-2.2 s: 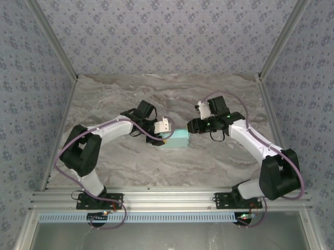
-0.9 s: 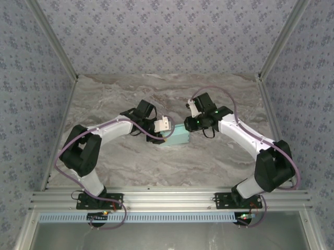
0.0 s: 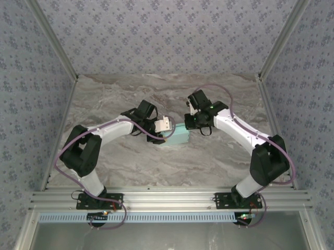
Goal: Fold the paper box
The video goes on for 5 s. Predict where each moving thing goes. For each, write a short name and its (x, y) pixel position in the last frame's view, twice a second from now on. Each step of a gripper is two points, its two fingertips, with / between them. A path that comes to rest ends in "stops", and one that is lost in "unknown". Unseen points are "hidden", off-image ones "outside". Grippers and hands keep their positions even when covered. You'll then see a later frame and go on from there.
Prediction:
robot's left gripper: (165, 132)/(165, 140) (164, 132)/(165, 141) (165, 131)/(166, 141) (165, 131)/(166, 141) (164, 131)/(166, 141) (163, 133)/(165, 142) (164, 133)/(164, 143) (163, 135)/(162, 145) (164, 136)/(163, 145) (162, 129)/(162, 142) (150, 122)/(157, 134)
robot's right gripper: (187, 125)/(189, 125) (188, 125)/(189, 125) (188, 125)/(189, 125) (188, 125)/(189, 125) (187, 128)/(189, 128) (194, 123)/(200, 122) (196, 126)/(204, 120) (188, 142)/(189, 129) (185, 144)/(184, 134) (186, 140)/(186, 133) (187, 137)/(188, 131)

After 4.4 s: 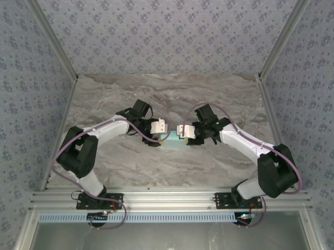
mint green paper box: (174, 139) (176, 135) (177, 133) stops
robot's left gripper: (163, 131)/(162, 143) (151, 124)/(156, 138) (154, 120)/(164, 128) (158, 116)/(163, 121) (154, 118)/(162, 125) (156, 119)/(162, 126) (163, 121)/(163, 122) stops

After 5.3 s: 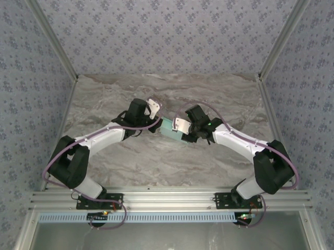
robot's left gripper: (162, 120)/(162, 121) (161, 120)/(162, 121) (162, 119)/(163, 120) (163, 119)/(163, 120) (161, 122)/(163, 123) (153, 120)/(163, 128) (142, 116)/(155, 117) (146, 124)/(158, 121) (147, 123)/(158, 121) (150, 119)/(162, 121) (153, 117)/(164, 120)

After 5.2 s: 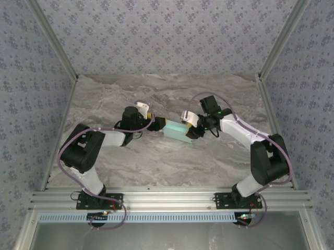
mint green paper box: (178, 131) (189, 133) (199, 136) (199, 136) (200, 136) (201, 136) (201, 135) (201, 134) (199, 134) stops
robot's left gripper: (154, 117)/(165, 120) (154, 127)/(166, 129) (152, 130)/(165, 132) (171, 127)/(184, 131) (172, 130)/(185, 132) (171, 128)/(184, 127) (174, 129)/(185, 128) (173, 128)/(184, 127) (173, 124)/(183, 121) (177, 133)/(185, 131) (179, 130)/(185, 131)
robot's right gripper: (186, 134)/(188, 127) (188, 129)/(192, 121) (191, 133)/(196, 125) (229, 124)/(237, 130) (222, 128)/(225, 134) (217, 131)/(220, 136) (216, 131)/(218, 134) (216, 129)/(216, 129) (213, 128)/(214, 129) stops

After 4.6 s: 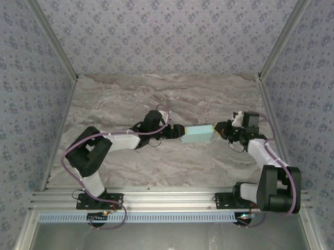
mint green paper box: (197, 134) (197, 134) (197, 134) (197, 134) (197, 133) (197, 133) (187, 135) (177, 137) (168, 139) stops
robot's left gripper: (178, 132)/(185, 131) (179, 130)/(184, 131) (180, 129)/(184, 132) (180, 128)/(184, 132) (180, 128)/(185, 132) (180, 127)/(185, 131) (177, 128)/(183, 132) (166, 130)/(175, 136) (115, 123)/(129, 121) (95, 129)/(113, 123) (103, 127)/(120, 128)
robot's right gripper: (213, 128)/(214, 128) (213, 128)/(213, 128) (213, 128)/(214, 129) (214, 127)/(218, 130) (213, 128)/(215, 130) (210, 117)/(220, 131) (200, 124)/(205, 140) (192, 128)/(194, 136) (170, 135)/(177, 148) (173, 119)/(192, 125) (214, 117)/(234, 115)

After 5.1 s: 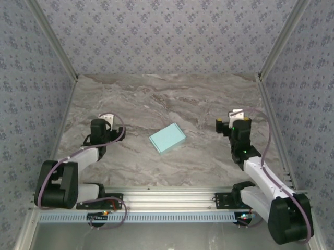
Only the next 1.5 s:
robot's left gripper: (104, 126)/(121, 128) (98, 121)/(115, 121) stops

